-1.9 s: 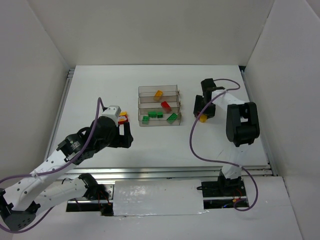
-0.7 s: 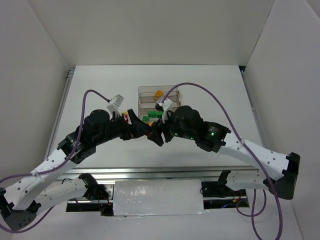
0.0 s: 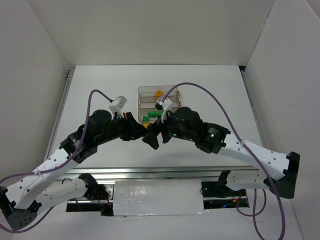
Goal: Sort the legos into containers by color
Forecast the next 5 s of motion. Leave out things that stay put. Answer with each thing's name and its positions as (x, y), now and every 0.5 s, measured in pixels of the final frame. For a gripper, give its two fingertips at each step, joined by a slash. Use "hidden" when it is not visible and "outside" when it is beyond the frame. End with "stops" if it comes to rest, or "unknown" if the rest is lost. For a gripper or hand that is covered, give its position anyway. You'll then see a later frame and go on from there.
yellow oval lego with orange print: (146, 127) (148, 143) (151, 149) (151, 150) (160, 132) (165, 99) (168, 87) (170, 93) stops
red rectangular lego brick: (143, 134) (141, 144) (142, 149) (143, 149) (140, 150) (128, 143) (125, 140) (126, 140) hidden hidden hidden
robot's left gripper: (143, 130)/(148, 130) (144, 141)/(146, 146) (147, 146)/(147, 152) (147, 146)/(147, 152) (144, 147)/(144, 154) (129, 138)/(134, 142) (126, 137)/(131, 141) (125, 138)/(131, 141) (134, 123)/(141, 124) (151, 97)/(158, 96) (156, 97)/(163, 97)
robot's right gripper: (143, 138)/(155, 126) (157, 142)/(161, 128) (150, 156)/(149, 144) (148, 150)/(148, 145) (159, 128)/(159, 125) (159, 82)/(165, 83) (167, 82)/(172, 84) (162, 81)/(175, 85) (177, 93)/(191, 98) (183, 120)/(195, 122) (183, 124)/(196, 124)

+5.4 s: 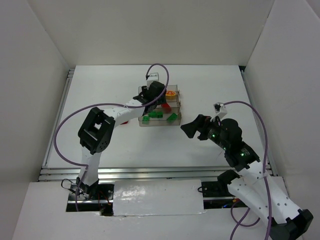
red rounded lego with flower print: (122, 119) (122, 119) (122, 119) (122, 119) (122, 120) (126, 120) (133, 119) (145, 130) (154, 139) stops
yellow curved lego brick: hidden (122, 114) (122, 114) hidden hidden hidden (137, 115) (149, 126) (159, 135) (159, 134) (159, 132)
robot's left gripper: (151, 98)/(162, 97) (135, 95)/(151, 91) (109, 118)/(123, 111) (114, 120)/(128, 115) (115, 120)/(127, 116) (116, 122)/(127, 118) (124, 120)/(136, 118) (147, 133)/(156, 139) (152, 134)/(160, 143) stops
robot's right gripper: (182, 126)/(194, 126) (180, 127)/(193, 127) (178, 131)/(189, 131) (176, 133)/(188, 132) (176, 133)/(187, 132) (175, 133)/(186, 133) (174, 130)/(184, 131) (157, 124)/(168, 126) (157, 132)/(162, 133) (154, 137)/(157, 138) (156, 134)/(160, 135)

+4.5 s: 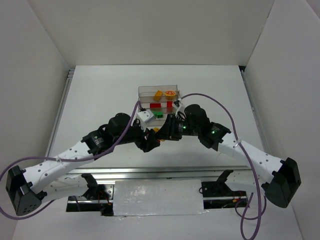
red rectangular lego brick: (155, 106) (155, 106) (155, 106) (155, 106) (155, 106) (155, 106) (155, 106) (155, 106) (155, 106) (151, 106) (146, 106)
red rounded lego with flower print: (155, 138) (156, 138) (144, 129) (132, 127) (123, 137) (124, 137) hidden hidden hidden hidden (160, 106)
yellow curved lego brick: (159, 134) (159, 132) hidden hidden (159, 92) (153, 93) (149, 95) hidden hidden hidden hidden
robot's left gripper: (152, 134)/(160, 143) (153, 131)/(161, 141) (149, 130)/(158, 138) (124, 125)/(136, 130) (119, 135)/(131, 141) (121, 136)/(133, 142) (125, 130)/(138, 134) (146, 102)/(158, 103) (155, 96)/(166, 95) (152, 96)/(167, 95) (142, 97)/(158, 95)
robot's right gripper: (154, 137)/(157, 138) (156, 134)/(160, 135) (164, 125)/(168, 125) (156, 93)/(162, 94) (156, 90)/(162, 88) (151, 95)/(163, 89) (164, 87)/(180, 85) (182, 122)/(197, 123) (186, 125)/(200, 125) (185, 126)/(199, 126) (190, 125)/(205, 126)

